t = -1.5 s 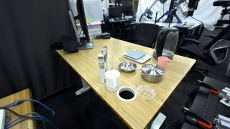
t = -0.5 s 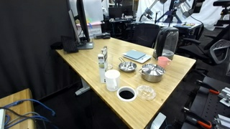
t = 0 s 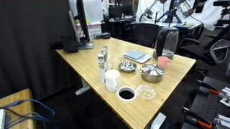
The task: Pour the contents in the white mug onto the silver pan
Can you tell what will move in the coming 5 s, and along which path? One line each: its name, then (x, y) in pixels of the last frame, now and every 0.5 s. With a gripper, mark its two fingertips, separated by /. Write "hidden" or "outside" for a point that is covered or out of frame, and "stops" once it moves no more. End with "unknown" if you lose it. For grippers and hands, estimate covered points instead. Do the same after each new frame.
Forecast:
gripper: (195, 9)/(198, 13) (195, 10)/(196, 14) (187, 16)/(189, 22) (186, 15)/(188, 21) (184, 21)/(191, 26) (181, 28)/(193, 38) (182, 31)/(196, 41) (170, 49)/(160, 61) (170, 48)/(160, 61) (155, 54)/(134, 65) (149, 68)/(127, 81)

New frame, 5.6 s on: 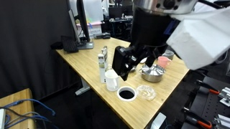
white mug: (112, 80) (112, 80) (112, 80) (112, 80) (112, 80) hidden hidden (112, 80) (112, 79) (111, 78) (112, 75)
gripper: (147, 66)/(125, 78) (140, 67)/(119, 77) (129, 71)/(109, 81) (129, 71)/(109, 81) (131, 79)/(112, 87) (125, 80)/(106, 86) (123, 85)/(107, 88) (121, 82)/(107, 85) (117, 85)/(110, 87) (114, 87)/(112, 87) (112, 80)/(110, 81)

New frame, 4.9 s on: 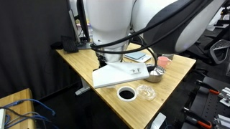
white mug: (111, 78) (116, 69) (121, 60) (123, 63) (124, 64) (124, 65) (123, 62) (123, 62) (124, 64) (123, 66) (123, 67)
gripper: (112, 83)/(110, 83) (118, 76)/(116, 76) (124, 61)/(122, 61) (127, 63)/(125, 63) (127, 64)/(125, 64) (127, 65)/(125, 65) (123, 60)/(121, 60) (124, 62)/(122, 62) (124, 63)/(123, 62) (124, 65)/(123, 64) (123, 66)/(122, 66)

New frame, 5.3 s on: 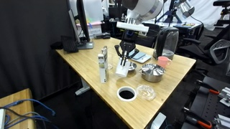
white mug: (123, 68) (123, 68) (122, 68) (122, 66) (122, 65) (121, 64) (122, 63) (123, 59) (122, 58) stops
gripper: (123, 66)/(122, 65) (123, 65)/(121, 65) (123, 65)/(122, 64) (123, 58)/(122, 57) (121, 58)/(120, 58) (121, 58)/(120, 57) (122, 57)/(120, 57) (124, 51)/(123, 51) (123, 50)/(122, 50) stops

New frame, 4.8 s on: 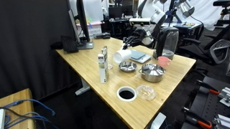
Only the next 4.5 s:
white mug: (123, 56) (123, 58) (123, 58) (123, 58) (124, 59) (125, 61) (125, 63) (125, 66) (126, 71) (125, 72)
gripper: (124, 48)/(122, 48) (124, 51)/(123, 50) (124, 51)/(123, 50) (124, 51)/(123, 51) (125, 51)/(123, 51) (125, 53)/(124, 53) (126, 56)/(124, 56) (125, 61)/(124, 60) (128, 70)/(126, 70) (129, 77)/(125, 77)

